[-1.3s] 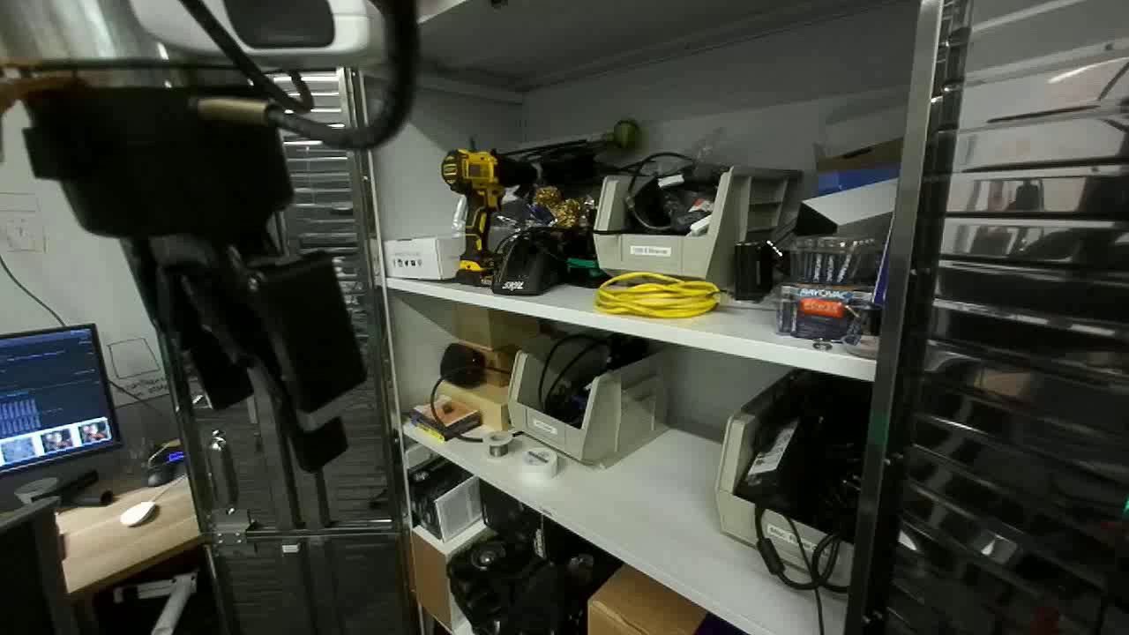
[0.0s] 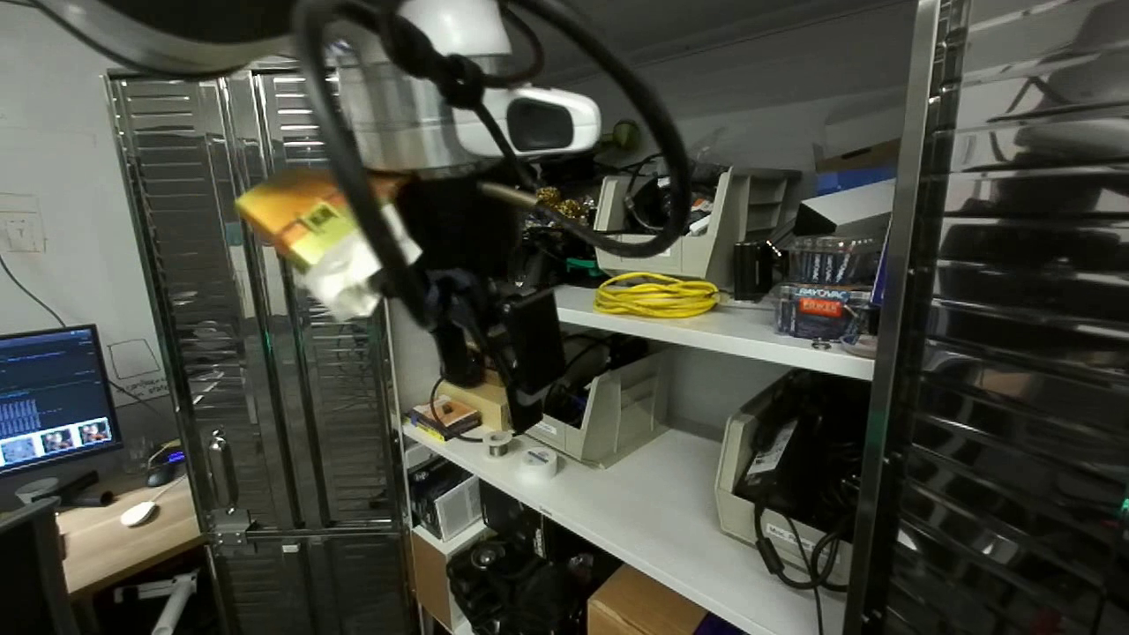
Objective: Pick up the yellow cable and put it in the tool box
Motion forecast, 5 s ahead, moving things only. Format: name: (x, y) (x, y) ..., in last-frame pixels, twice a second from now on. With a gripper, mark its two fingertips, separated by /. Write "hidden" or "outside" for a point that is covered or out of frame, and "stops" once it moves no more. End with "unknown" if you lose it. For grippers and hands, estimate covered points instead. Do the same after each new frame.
yellow coiled cable: (656, 295) (656, 295) (656, 295) (656, 295) (655, 297) (639, 300) (640, 290) (589, 294) (577, 255) (618, 191) (661, 157)
gripper: (527, 426)/(460, 377) (621, 347)/(569, 312) (664, 297)/(629, 265) (685, 315)/(656, 286) (668, 324)/(649, 306) (657, 321)/(653, 318) (670, 303)/(667, 301) (620, 288)/(617, 285) (585, 263)/(581, 259) (630, 196)/(628, 191) (670, 160)/(669, 156)

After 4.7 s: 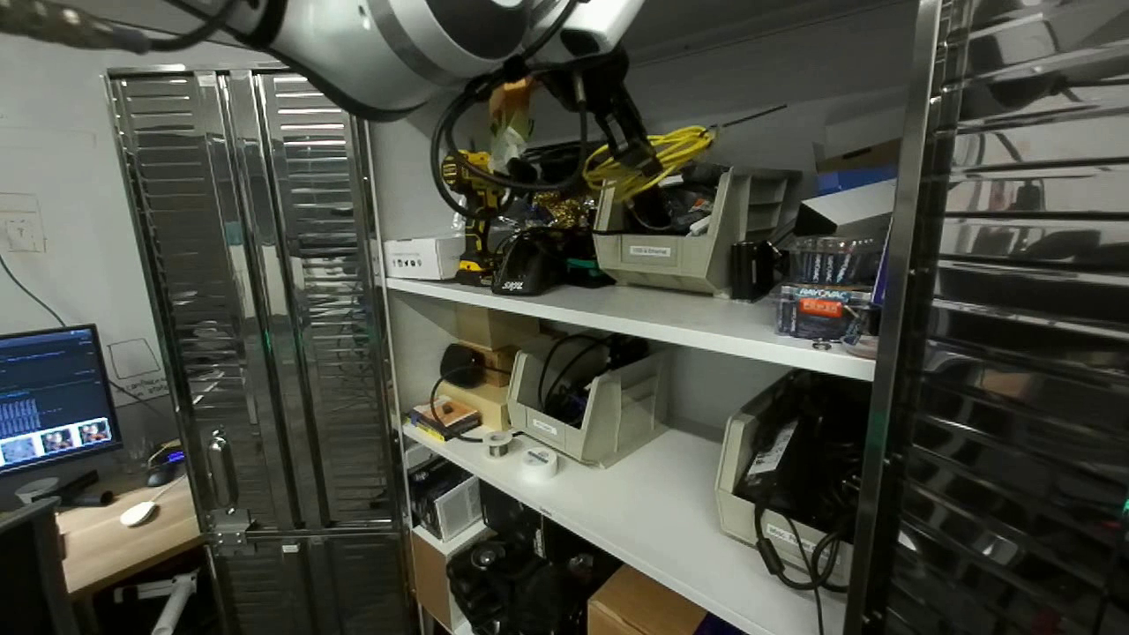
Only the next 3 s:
yellow coiled cable: (649, 161) (671, 154) (677, 178) (676, 187) stops
gripper: (654, 172)/(653, 168) (678, 164)/(677, 160) (682, 200)/(681, 196) (685, 206)/(675, 181) (684, 200)/(663, 167) (663, 201)/(628, 176) (622, 283)/(581, 260)

